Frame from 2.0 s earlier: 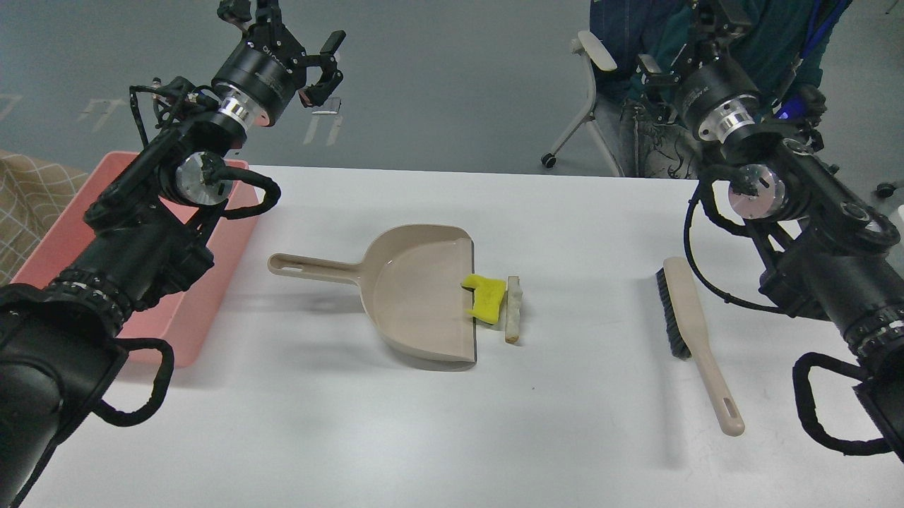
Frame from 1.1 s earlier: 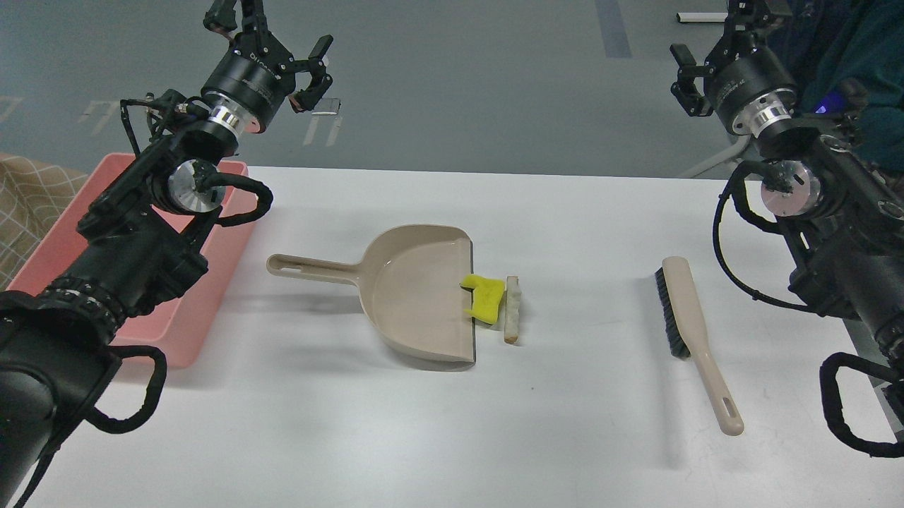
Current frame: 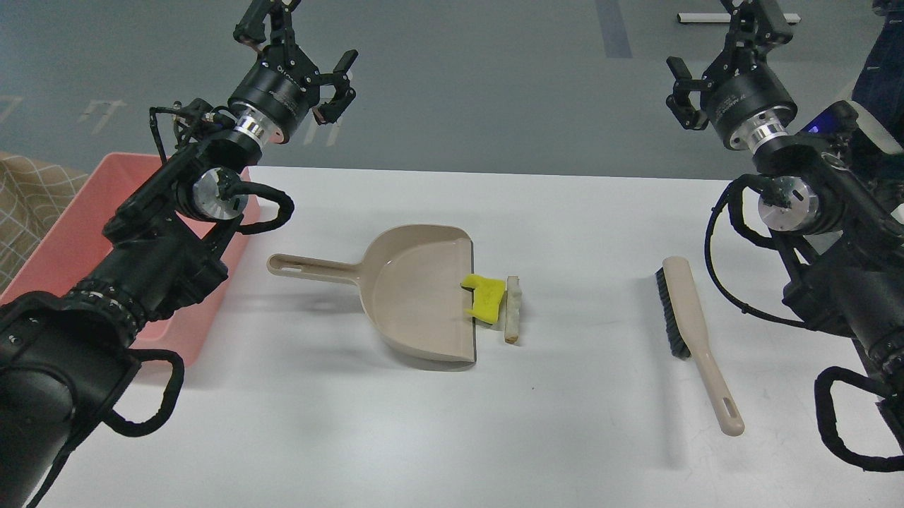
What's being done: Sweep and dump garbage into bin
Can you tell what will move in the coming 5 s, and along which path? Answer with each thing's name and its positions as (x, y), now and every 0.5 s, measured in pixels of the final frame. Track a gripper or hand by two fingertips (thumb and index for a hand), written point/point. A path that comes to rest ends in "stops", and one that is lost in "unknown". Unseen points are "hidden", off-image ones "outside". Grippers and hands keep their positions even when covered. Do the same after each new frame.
robot's left gripper: outside/(350, 49) outside/(374, 59) outside/(391, 60) (342, 16)/(356, 79) (311, 149)/(307, 190) (319, 247)/(312, 283) (316, 266)/(309, 303) (312, 236)/(305, 274) (316, 248)/(314, 255) (318, 250)/(318, 250) (324, 246)/(324, 246)
robot's right gripper: outside/(676, 54) outside/(670, 54) outside/(673, 61) (721, 6)/(672, 67) (717, 11)/(668, 71) (716, 16)/(668, 76) (711, 19)/(664, 78) (710, 19)/(664, 79) (714, 16)/(667, 76) (714, 23)/(677, 86) (723, 168)/(741, 211)

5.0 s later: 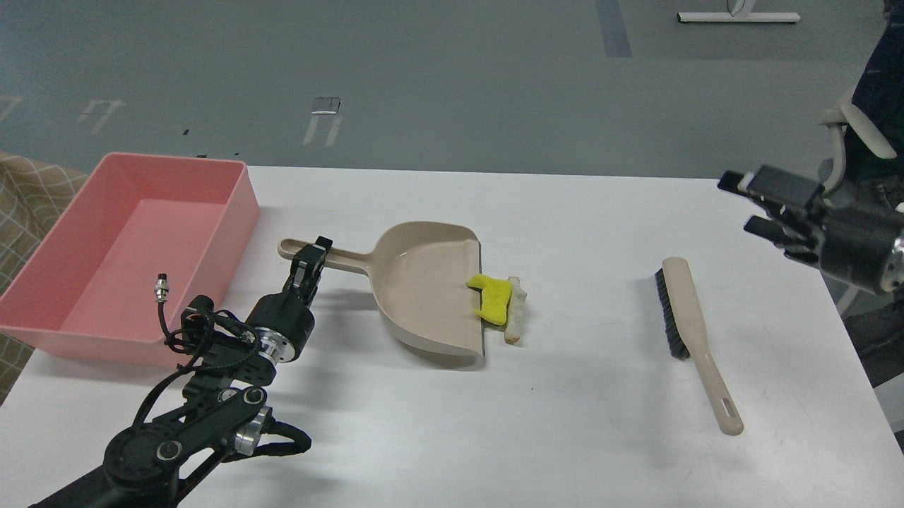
beige dustpan: (410, 284) (414, 282) (414, 281) (414, 281) (414, 281) (412, 281) (406, 284) (408, 287) (408, 288) (407, 285) (396, 256)
beige hand brush with black bristles: (694, 334) (694, 334) (694, 334) (694, 334) (694, 334) (684, 329) (675, 326) (588, 327) (511, 301) (473, 260) (582, 217)
yellow sponge piece: (492, 298) (496, 296) (498, 296) (499, 296) (499, 296) (499, 296) (496, 298) (493, 298) (446, 297) (406, 292) (394, 266)
triangular bread slice: (514, 309) (517, 308) (528, 309) (533, 309) (533, 309) (533, 309) (533, 309) (523, 310) (476, 305) (441, 296) (432, 264)
robot's right gripper: (724, 176)/(745, 217) (750, 320)/(799, 333) (708, 364)/(758, 372) (686, 381)/(723, 387) (691, 387)/(712, 390) (699, 385)/(699, 385) (691, 382)/(691, 382) (599, 387)/(599, 387) (498, 375)/(498, 375) (487, 314)/(487, 314) (583, 249)/(583, 249)

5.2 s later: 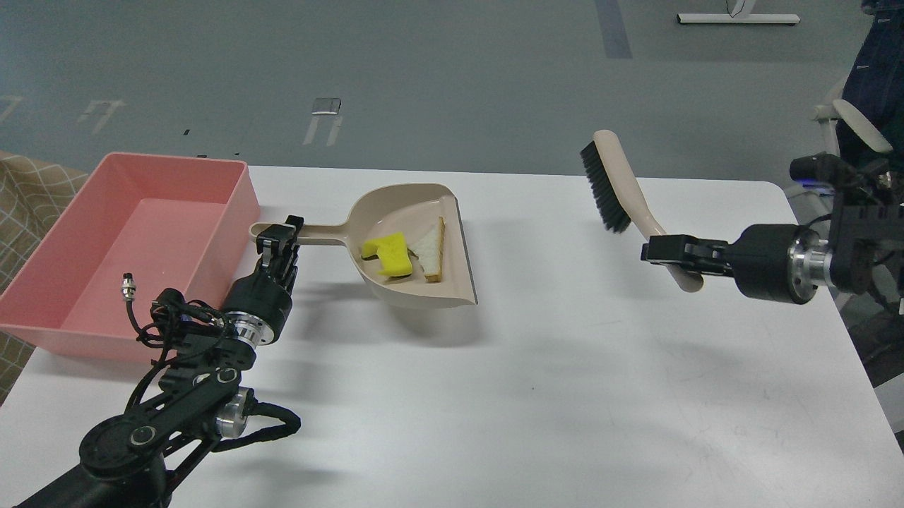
beige dustpan: (391, 243) (301, 160) (178, 137) (102, 168) (70, 180) (61, 157) (86, 96) (217, 73) (323, 133) (353, 201) (378, 251)
beige hand brush with black bristles: (630, 199) (654, 262) (647, 271) (643, 272) (643, 272) (643, 269) (643, 266) (646, 269) stops
yellow sponge piece: (388, 254) (296, 175) (176, 156) (102, 187) (76, 203) (126, 223) (193, 252) stops
triangular bread slice: (428, 250) (342, 170) (228, 149) (154, 183) (125, 206) (150, 231) (184, 262) stops
robot's left gripper: (295, 223)/(295, 223) (192, 131)/(192, 131) (25, 110)/(25, 110) outside outside outside outside outside (221, 104)/(221, 104) (266, 175)/(266, 175) (290, 224)/(290, 224)
robot's right gripper: (649, 262)/(649, 262) (667, 321)/(667, 321) (658, 324)/(658, 324) (658, 323)/(658, 323) (657, 323)/(657, 323) (657, 318)/(657, 318) (657, 318)/(657, 318) (660, 319)/(660, 319) (662, 325)/(662, 325) stops

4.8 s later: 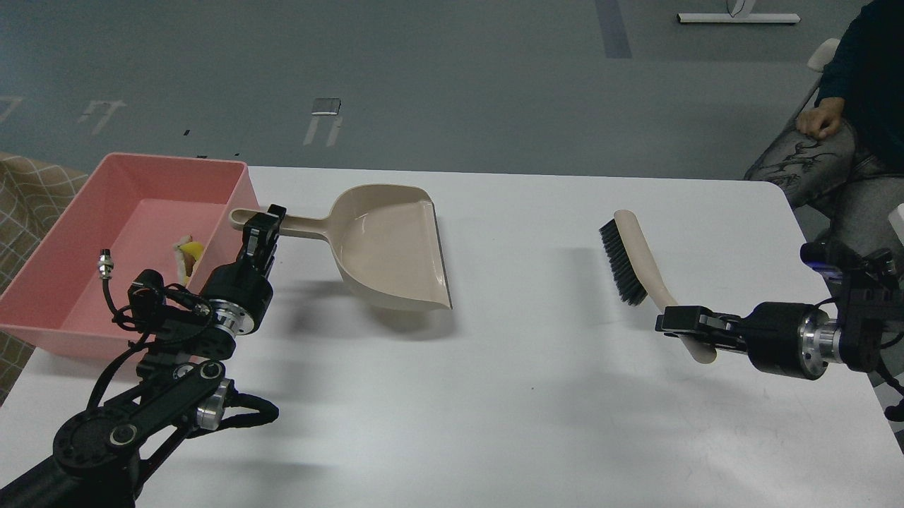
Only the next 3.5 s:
beige dustpan: (371, 244) (389, 262) (399, 275) stops
beige hand brush with black bristles: (646, 275) (646, 276) (643, 277) (645, 282) (630, 302) (618, 316) stops
seated person's hand: (818, 135)/(808, 133) (787, 134)/(778, 130) (770, 109)/(761, 104) (754, 106)/(745, 100) (745, 102)/(736, 97) (706, 89)/(698, 84) (652, 73)/(644, 68) (592, 71)/(585, 65)
robot's left gripper: (278, 214)/(278, 214) (306, 224)/(304, 244) (323, 237)/(315, 275) (326, 265)/(318, 303) (319, 276)/(311, 314) (309, 284)/(300, 322) (222, 205)/(236, 252) (69, 7)/(125, 71)
robot's right gripper: (659, 328)/(659, 328) (659, 328)/(659, 328) (657, 329)/(657, 329) (659, 333)/(660, 334) (646, 340)/(669, 351) (672, 328)/(709, 347) (730, 225)/(765, 253) (816, 11)/(792, 76)

